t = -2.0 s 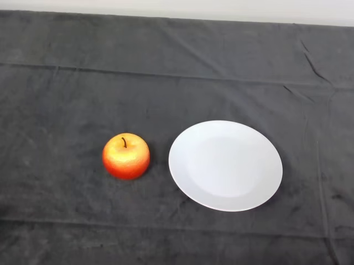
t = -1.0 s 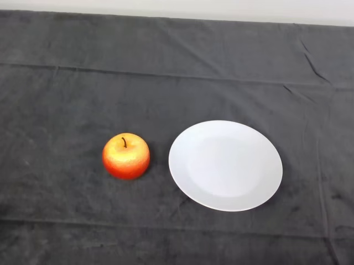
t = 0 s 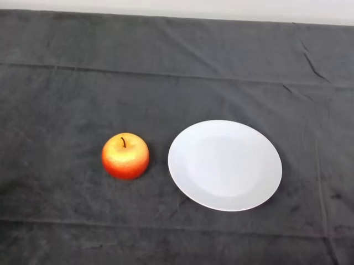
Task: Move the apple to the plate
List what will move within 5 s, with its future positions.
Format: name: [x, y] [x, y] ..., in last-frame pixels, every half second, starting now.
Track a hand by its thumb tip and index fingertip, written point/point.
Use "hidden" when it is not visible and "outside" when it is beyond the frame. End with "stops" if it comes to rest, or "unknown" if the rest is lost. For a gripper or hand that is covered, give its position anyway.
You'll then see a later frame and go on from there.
red and yellow apple: [126, 156] [126, 156] [126, 156] [126, 156] [126, 156] [126, 156] [126, 151] [128, 143] [132, 137] [138, 121] [170, 112]
black robot hand: outside [17, 144]/[0, 58] [70, 141]/[0, 43] [115, 162]/[29, 47] [138, 165]/[73, 45] [141, 166]/[85, 54] [151, 176]/[103, 72] [154, 157]/[152, 119] [159, 151]/[158, 122] [165, 137]/[165, 109] [195, 131]/[199, 102]

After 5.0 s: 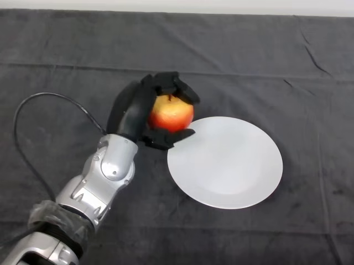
red and yellow apple: [170, 112] [196, 123] [215, 141] [223, 155] [223, 161] [222, 167] stops
black robot hand: [195, 131]/[199, 102] [219, 144]/[227, 115] [235, 165]/[247, 136] [243, 181]/[256, 152] [242, 189]/[257, 155] [226, 192]/[229, 77] [180, 141]/[151, 14] [108, 100]/[27, 0] [51, 111]/[0, 6] outside outside

